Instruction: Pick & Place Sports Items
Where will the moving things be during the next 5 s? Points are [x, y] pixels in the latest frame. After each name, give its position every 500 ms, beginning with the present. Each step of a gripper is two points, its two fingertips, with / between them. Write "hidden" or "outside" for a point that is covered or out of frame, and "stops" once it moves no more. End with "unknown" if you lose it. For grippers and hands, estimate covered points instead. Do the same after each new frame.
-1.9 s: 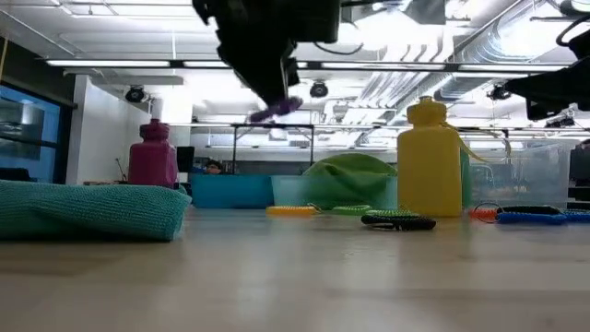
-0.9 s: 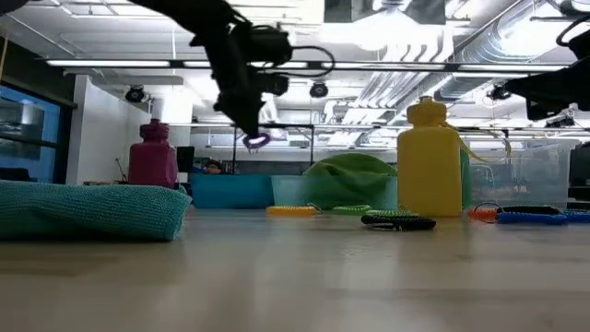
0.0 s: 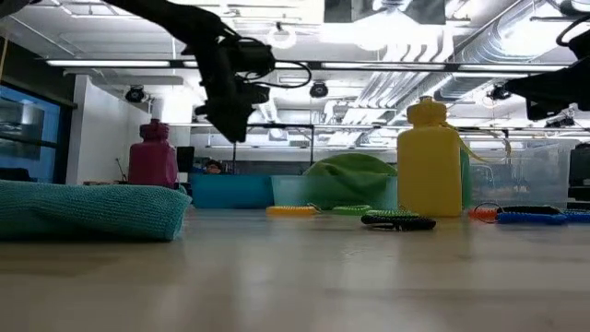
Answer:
yellow-orange coil wristband: [291, 210] [291, 210] [291, 210] [291, 210] [291, 210] [289, 210] [288, 210] [273, 211] [267, 171] [254, 156] [233, 159]
left gripper: [232, 144]/[244, 142] [245, 140]/[255, 138] [268, 132]/[277, 128] [271, 149]/[282, 146] [273, 166]/[287, 164] [274, 194]/[286, 190] [276, 216]/[286, 210] [279, 215]/[284, 212] [272, 169]/[277, 166] [257, 153]/[262, 151] [237, 156]/[242, 154]

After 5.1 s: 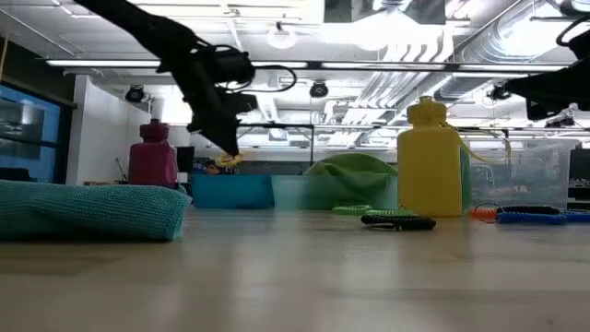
black coil wristband: [398, 222] [398, 222] [398, 222] [398, 222] [398, 222] [398, 222] [392, 215] [387, 207] [381, 200] [324, 139] [263, 145]
left gripper: [233, 158]/[238, 155] [236, 155]/[246, 153] [257, 148]/[266, 143] [272, 130]/[282, 122] [307, 135]/[322, 124] [375, 170]/[397, 160] [376, 180]/[393, 172] [377, 191]/[389, 184] [378, 201]/[384, 196] [324, 138]/[329, 135] [263, 142]/[267, 139]

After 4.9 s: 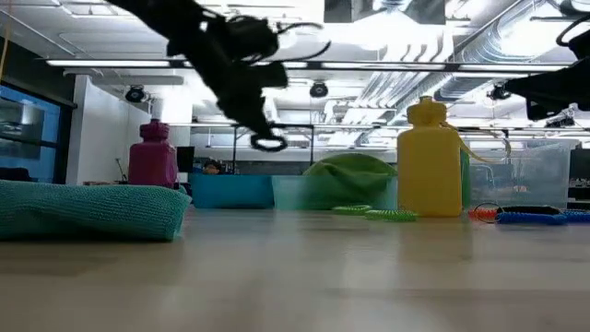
black coil wristband: [268, 143] [241, 152] hidden hidden hidden hidden hidden hidden hidden hidden hidden
left gripper: [268, 140]/[273, 137] [241, 149]/[245, 148] [239, 149]/[244, 147] [271, 139]/[278, 134] [303, 128]/[311, 122] [341, 125]/[353, 116] [391, 156]/[411, 146] [384, 194]/[400, 190] [387, 199]/[396, 194] [391, 213]/[399, 208] [396, 214]/[404, 210]

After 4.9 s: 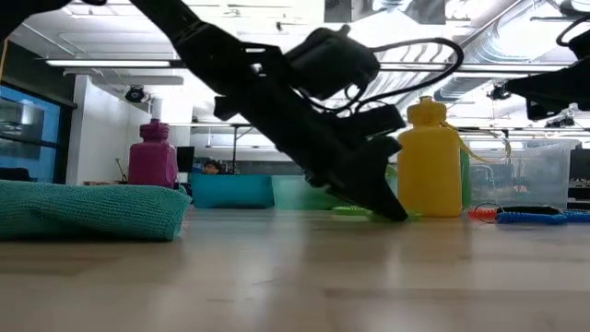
green coil wristband: [395, 216] [390, 188] [370, 166] [326, 152] [286, 141] [263, 147] [243, 169] hidden hidden hidden hidden
left gripper: [399, 221]/[407, 217] [386, 195]/[394, 190] [361, 173]/[368, 169] [320, 158]/[326, 154] [281, 146]/[286, 143] [258, 152]/[263, 149] [242, 157]/[248, 154] [249, 153]/[256, 151] [279, 140]/[296, 139] [321, 137]/[337, 131] [350, 162]/[362, 156]

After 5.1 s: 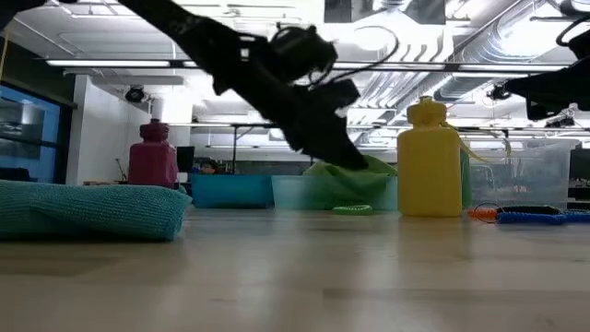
green coil wristband: [352, 210] [352, 210] [353, 196] [354, 182] [349, 146] [308, 130] [250, 144] [235, 148] hidden hidden hidden
left gripper: [357, 171]/[368, 166] [357, 215]/[364, 211] [358, 200]/[365, 197] [359, 185]/[365, 182] [354, 149]/[360, 146] [310, 134]/[315, 131] [249, 150]/[253, 147] [236, 154]/[241, 151] [234, 153]/[239, 149] [219, 138]/[226, 136] [194, 107]/[204, 111]

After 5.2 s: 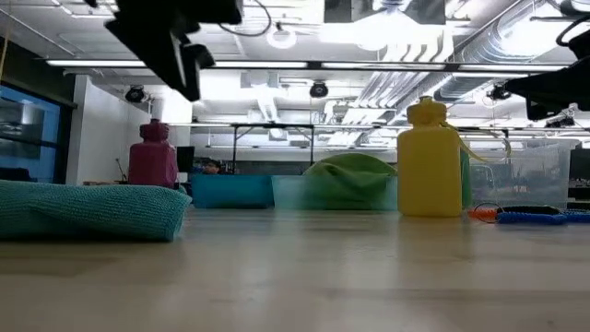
teal towel: [90, 211] [90, 211] [90, 211] [90, 211] [79, 170] [68, 128] [98, 87] [190, 45] [283, 22] [360, 62] [391, 72]
left gripper: [184, 94]/[195, 101] [97, 54]/[141, 77] [0, 46]/[46, 65] [0, 189]/[59, 192] [23, 122]/[66, 123] [46, 54]/[74, 55] [60, 14]/[78, 14] outside outside [375, 10]/[380, 8] [386, 25]/[391, 21]

